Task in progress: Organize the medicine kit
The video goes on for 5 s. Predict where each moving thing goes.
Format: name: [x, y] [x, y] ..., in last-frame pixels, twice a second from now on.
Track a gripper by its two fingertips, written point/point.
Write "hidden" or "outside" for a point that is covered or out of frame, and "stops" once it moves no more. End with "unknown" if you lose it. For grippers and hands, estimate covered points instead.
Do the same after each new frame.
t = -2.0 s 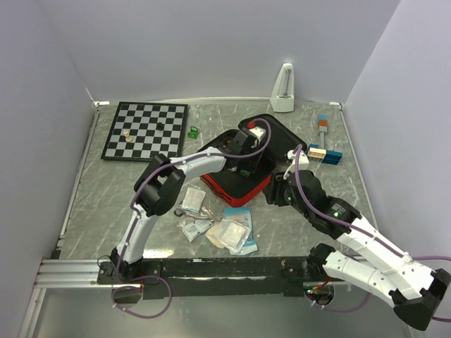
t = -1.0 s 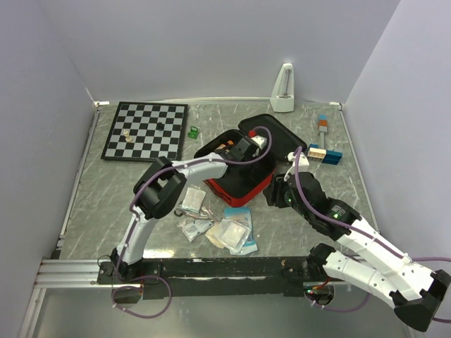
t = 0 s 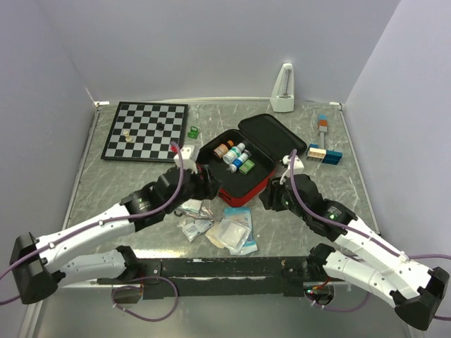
robot's left gripper: [207, 182]/[222, 184] [221, 226]/[243, 236] [229, 228]/[244, 235] [236, 241]/[237, 242] [229, 225]/[244, 233] [215, 228]/[237, 237] [219, 230]/[239, 241] [221, 225]/[237, 234] [225, 229]/[236, 236] [224, 230]/[230, 233] [227, 232]/[227, 232]
robot's right gripper: [260, 195]/[270, 194] [259, 203]/[270, 201] [262, 205]/[273, 204] stops

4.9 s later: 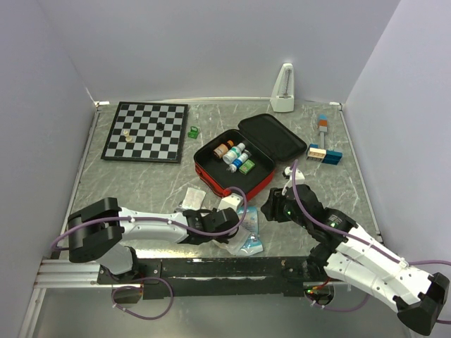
large white gauze packet: [235, 237] [236, 215] [234, 177] [242, 164] [254, 170] [256, 172] [253, 172] stops
robot's left gripper: [227, 232]/[227, 232] [224, 219]/[224, 219] [212, 160]/[212, 160] [237, 159]/[237, 159] [254, 165]/[254, 165] [254, 172]/[258, 174] [246, 155]/[265, 163] [214, 185]/[236, 189] [190, 207]/[209, 203] [193, 190]/[213, 183] [196, 187]/[216, 180]
robot's right gripper: [261, 208]/[272, 207] [261, 208]/[272, 206] [262, 201]/[273, 200] [263, 196]/[274, 194] [264, 196]/[275, 195] [264, 197]/[275, 195] [265, 196]/[276, 195] [262, 205]/[273, 203] [252, 225]/[265, 224] [249, 230]/[255, 230] [255, 227]/[255, 227]

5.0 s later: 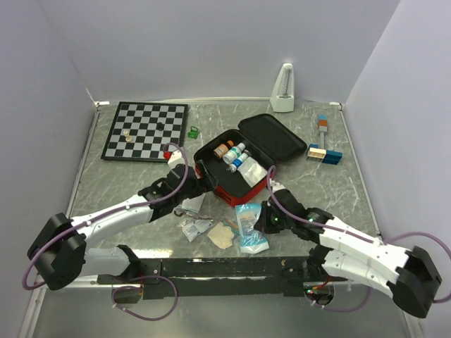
blue and white pouch: [252, 228] [247, 179] [234, 159] [224, 171] [222, 172] stops
robot's left gripper: [196, 187]/[216, 180] [190, 180]/[210, 172] [174, 187]/[193, 179] [172, 188]/[192, 181] [172, 191]/[192, 184] [172, 192]/[192, 185] [172, 207]/[191, 199] [169, 211]/[188, 200] [166, 214]/[182, 202] [171, 207]/[180, 199] [174, 206]/[177, 204]
robot's right gripper: [255, 227]/[255, 227] [253, 183]/[253, 183] [239, 157]/[239, 157] [227, 169]/[227, 169] [216, 174]/[221, 169] [217, 161]/[229, 151] [216, 203]/[228, 189] [216, 226]/[229, 214] [198, 217]/[207, 207] [200, 221]/[208, 212] [199, 220]/[205, 213]

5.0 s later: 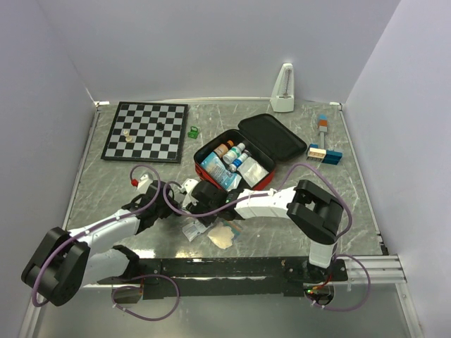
small white pad packet: [193, 199] [193, 199] [193, 199] [193, 199] [193, 199] [193, 199] [193, 199] [198, 200] [202, 202] [201, 204] [199, 205]
robot's right gripper: [199, 220]/[205, 213] [200, 218]/[202, 215] [203, 218]/[204, 217] [202, 221]/[205, 216] [205, 222]/[209, 217] [207, 220]/[212, 213] [207, 219]/[208, 218] [211, 221]/[212, 220] [212, 219]/[212, 219] [214, 231]/[221, 221] [214, 226]/[221, 218]

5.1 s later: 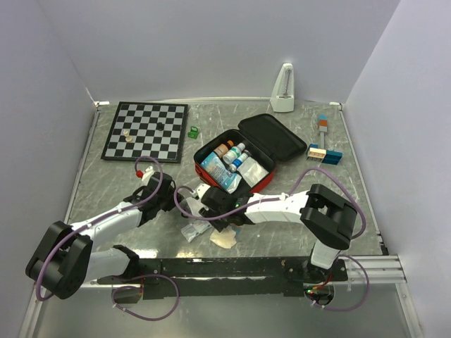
black-handled scissors: [195, 214] [196, 209] [197, 208] [200, 204] [216, 181] [230, 160] [226, 162] [225, 163] [223, 167] stops
small white pad packet: [198, 205] [204, 203] [206, 202] stops
robot's left gripper: [180, 199]/[182, 197] [180, 201]/[182, 200] [180, 202]/[182, 200] [180, 201]/[182, 200] [169, 193]/[171, 191] [171, 197]/[173, 195] [173, 198]/[175, 197] [174, 199]/[176, 198] [174, 199]/[176, 198] [173, 202]/[178, 197] [175, 205]/[186, 197]
robot's right gripper: [214, 225]/[219, 219] [216, 221]/[217, 220] [220, 220]/[220, 220] [221, 221]/[221, 221] [238, 185]/[238, 185] [243, 171]/[243, 171] [241, 175]/[241, 175] [239, 180]/[239, 180] [237, 175]/[237, 175] [232, 174]/[246, 168] [246, 195]/[259, 189]

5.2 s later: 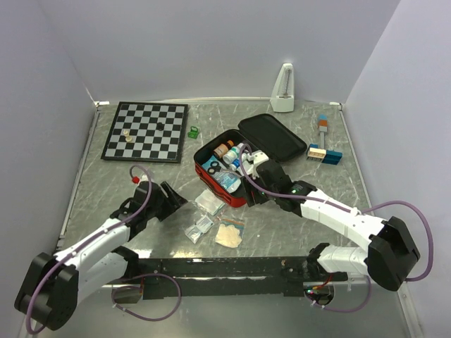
red medicine case: [249, 159] [249, 159] [245, 165] [245, 165] stops
large white gauze packet: [252, 172] hidden hidden [242, 179] [242, 179] [242, 179] [242, 179] [242, 179] [242, 179] [240, 180] [238, 181]
blue and white pouch: [222, 174] [222, 174] [212, 177] [212, 177] [212, 177] [212, 177] [212, 177] [212, 177] [212, 177] [210, 177] [209, 178]
black-handled scissors: [221, 170] [221, 170] hidden [213, 173] stops
small white pad packet: [209, 202] [209, 202] [198, 204] [197, 204] [197, 204] [191, 216] [185, 230] stops
robot's left gripper: [175, 209]/[186, 201] [173, 211]/[184, 203] [172, 211]/[183, 203] [182, 212]/[194, 206] [189, 203]/[193, 201] [184, 219]/[184, 219] [165, 232]/[185, 219] [178, 186]/[197, 173] [186, 185]/[206, 179] [178, 182]/[197, 179] [178, 174]/[196, 176]
robot's right gripper: [244, 196]/[257, 190] [232, 188]/[245, 183] [210, 190]/[223, 183] [224, 204]/[236, 195] [231, 220]/[243, 211] [235, 222]/[247, 213] [235, 218]/[249, 209] [238, 203]/[253, 195] [243, 203]/[258, 196] [252, 200]/[269, 195] [259, 192]/[280, 194]

